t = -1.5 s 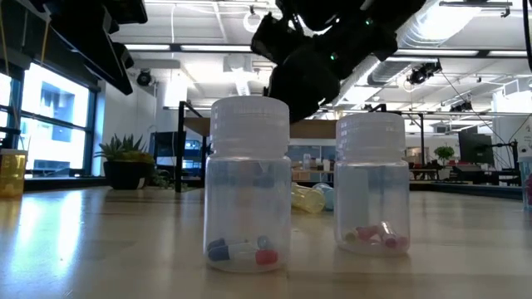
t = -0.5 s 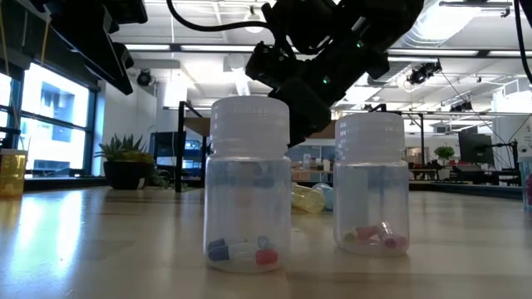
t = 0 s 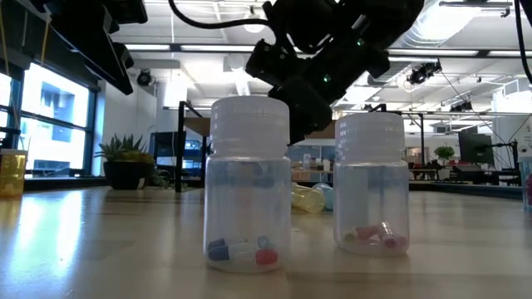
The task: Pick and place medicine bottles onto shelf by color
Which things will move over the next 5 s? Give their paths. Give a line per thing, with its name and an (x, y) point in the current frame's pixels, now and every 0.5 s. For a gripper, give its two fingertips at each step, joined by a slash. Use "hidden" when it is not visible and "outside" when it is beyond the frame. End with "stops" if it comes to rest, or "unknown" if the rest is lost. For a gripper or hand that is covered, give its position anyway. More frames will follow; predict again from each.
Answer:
small amber pill bottle: hidden hidden hidden (295, 67) (299, 90) (297, 104) (299, 112) stops
robot's right gripper: (238, 161)/(239, 160) (245, 92)/(246, 94) (275, 43)/(279, 46) (301, 60)/(306, 62) (296, 87)/(301, 90) (297, 96)/(302, 98) (297, 110)/(302, 112) (298, 113)/(304, 114) (295, 103)/(302, 105) (291, 76)/(297, 79) (302, 70)/(305, 74)

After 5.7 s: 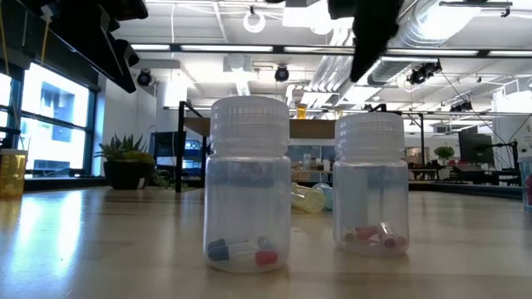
robot's left gripper: (133, 91)/(121, 78) (168, 60)/(159, 43) (202, 68)/(194, 52) (240, 90)/(237, 76) (284, 71)/(282, 60) (273, 60)/(271, 48) (266, 58)/(263, 45) stops
robot's right gripper: (353, 79)/(354, 82) (362, 68)/(365, 73) (361, 63)/(364, 70) (367, 59)/(369, 68) (360, 49)/(364, 58) (409, 67)/(416, 74) (456, 88)/(465, 97) (530, 144)/outside outside outside outside

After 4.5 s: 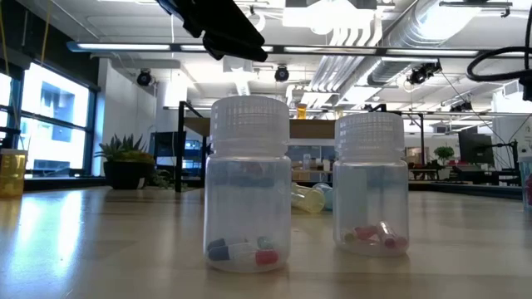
blue bottle with red pills: (530, 184) (530, 184) (530, 183) (523, 177) (493, 153) (436, 106) (379, 60) (324, 37) (293, 27) (288, 23) (282, 19)
robot's left gripper: (266, 59)/(263, 46) (266, 59)/(263, 46) (266, 59)/(263, 46) (266, 59)/(263, 47) (252, 74)/(248, 64) (244, 71)/(234, 62) (253, 60)/(243, 49) (279, 23)/(274, 8) (286, 11)/outside (289, 5)/outside outside
robot's right gripper: outside outside (526, 212)/outside outside (486, 186)/(491, 184) (430, 145)/(431, 144) (375, 91)/(376, 93) (318, 63)/(319, 68) (285, 48)/(287, 54) (269, 31)/(272, 38) (267, 33)/(270, 40)

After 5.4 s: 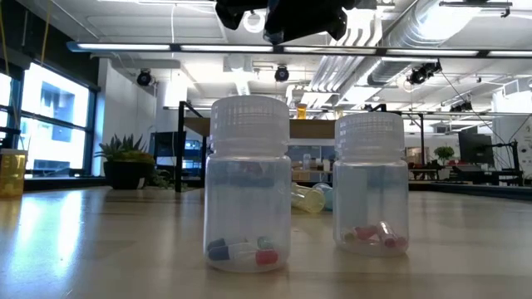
blue bottle with red pills: (277, 17) (279, 25) (286, 41) (272, 70) (264, 90) hidden hidden hidden (260, 106) hidden hidden
robot's left gripper: outside (289, 6)/outside (292, 31)/(296, 24) (268, 65)/(272, 61) (263, 92)/(269, 90) (259, 98)/(265, 97) (257, 103)/(264, 102) (260, 98)/(267, 97) (255, 86)/(263, 86) (255, 100)/(263, 99) (254, 103)/(263, 102)
robot's right gripper: (267, 33)/(270, 41) (289, 20)/(293, 35) outside outside outside (343, 6)/(349, 12) (343, 10)/(349, 15) (344, 10)/(349, 16) (348, 15)/(353, 20) stops

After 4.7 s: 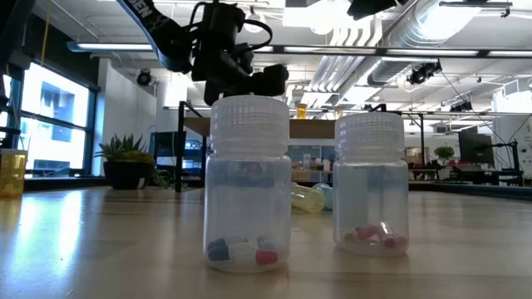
robot's left gripper: (255, 101)/(264, 100) (254, 105)/(262, 104) (255, 105)/(264, 104) (252, 105)/(264, 103) (252, 96)/(266, 95) (251, 68)/(265, 67) (246, 30)/(257, 31) (235, 40)/(244, 36) (222, 63)/(229, 56) (190, 78)/(196, 70) (176, 79)/(180, 70)
robot's right gripper: (348, 16)/(354, 21) (348, 16)/(354, 21) (348, 16)/(354, 21) (348, 16)/(354, 21) (348, 16)/(354, 21) (348, 15)/(353, 20) (362, 33)/(368, 40) (372, 61)/(379, 69) (342, 44)/(347, 62) (315, 29)/(319, 52) (297, 34)/(302, 53)

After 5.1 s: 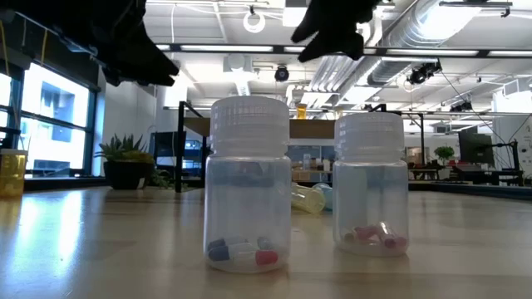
pale yellow bottle: (305, 199) (305, 199) (305, 199) (305, 199) (305, 199) (315, 199) stops
light blue bottle: (327, 197) (327, 197) (327, 197) (327, 197) (327, 197) hidden hidden hidden (342, 197) stops
robot's right gripper: (294, 44)/(300, 62) (287, 114)/(297, 126) (284, 161)/(297, 167) (282, 180)/(297, 184) (282, 179)/(297, 182) (283, 203)/(299, 204) (290, 181)/(302, 180) (325, 147)/(331, 138) (409, 118)/(418, 112) outside outside

